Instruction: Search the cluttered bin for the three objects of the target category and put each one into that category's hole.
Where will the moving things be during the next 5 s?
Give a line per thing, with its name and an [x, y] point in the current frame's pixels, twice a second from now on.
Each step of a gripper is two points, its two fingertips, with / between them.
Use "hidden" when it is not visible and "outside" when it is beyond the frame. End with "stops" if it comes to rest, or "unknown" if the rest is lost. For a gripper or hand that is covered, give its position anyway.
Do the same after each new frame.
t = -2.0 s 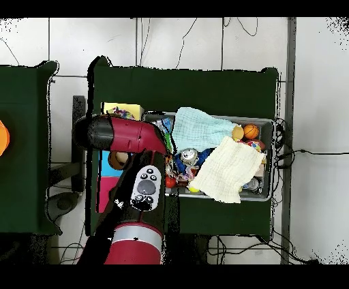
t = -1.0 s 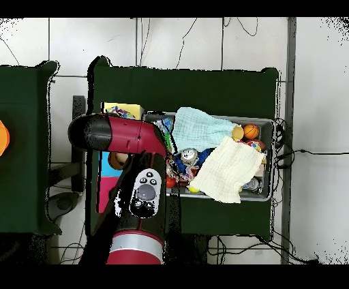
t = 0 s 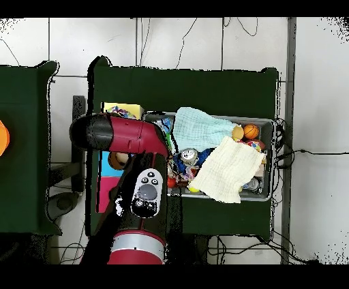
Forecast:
gripper: [123, 121]/[123, 121] [117, 119]/[128, 122] [117, 119]/[128, 122] [114, 121]/[126, 124] [108, 122]/[120, 125] [110, 122]/[123, 125] [121, 126]/[129, 129] [127, 130]/[127, 130] [125, 131]/[125, 131] [121, 134]/[121, 134] [124, 133]/[124, 133]

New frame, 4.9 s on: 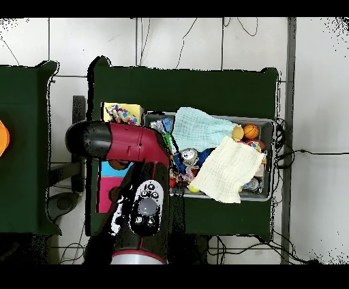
gripper: [122, 134]/[122, 134] [125, 130]/[125, 130] [120, 126]/[120, 126] [115, 118]/[115, 118] [115, 117]/[115, 117] [117, 117]/[117, 117] [127, 118]/[127, 118] [127, 118]/[127, 118] [123, 123]/[123, 123] stops

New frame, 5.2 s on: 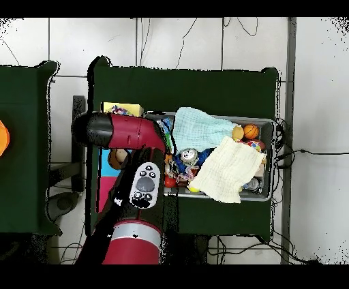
gripper: [123, 124]/[123, 124] [120, 124]/[120, 124] [117, 117]/[117, 117] [128, 111]/[128, 111] [137, 99]/[137, 99] [131, 96]/[131, 96] [123, 97]/[123, 97] [125, 95]/[125, 95] [128, 97]/[128, 97] [131, 106]/[131, 106] [132, 112]/[132, 112]

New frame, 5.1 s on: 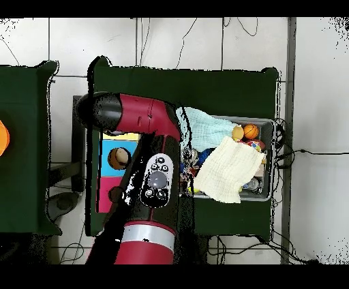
gripper: [131, 112]/[131, 112] [125, 114]/[125, 114] [121, 115]/[121, 115] [123, 112]/[123, 112] [123, 112]/[123, 112] [124, 117]/[124, 117] [125, 126]/[125, 126] [125, 125]/[125, 125] [123, 123]/[123, 123] [123, 123]/[123, 123] [120, 127]/[120, 127]

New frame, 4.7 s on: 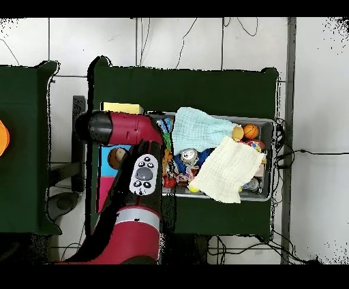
gripper: [123, 123]/[123, 123] [119, 127]/[119, 127] [112, 129]/[112, 129] [136, 128]/[136, 128] [175, 133]/[175, 133] [175, 147]/[175, 147] [162, 160]/[162, 160] [158, 171]/[158, 171] [167, 183]/[167, 183] [178, 193]/[178, 193] [179, 196]/[179, 196]

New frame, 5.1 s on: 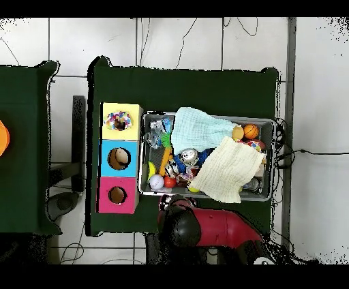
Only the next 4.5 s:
gripper: [178, 196]/[178, 196] [177, 200]/[177, 200] [171, 201]/[182, 202] [175, 204]/[185, 205] [175, 206]/[185, 206] [172, 207]/[182, 207] [174, 213]/[184, 213] [179, 226]/[189, 225] [174, 233]/[183, 232] [177, 230]/[186, 229]

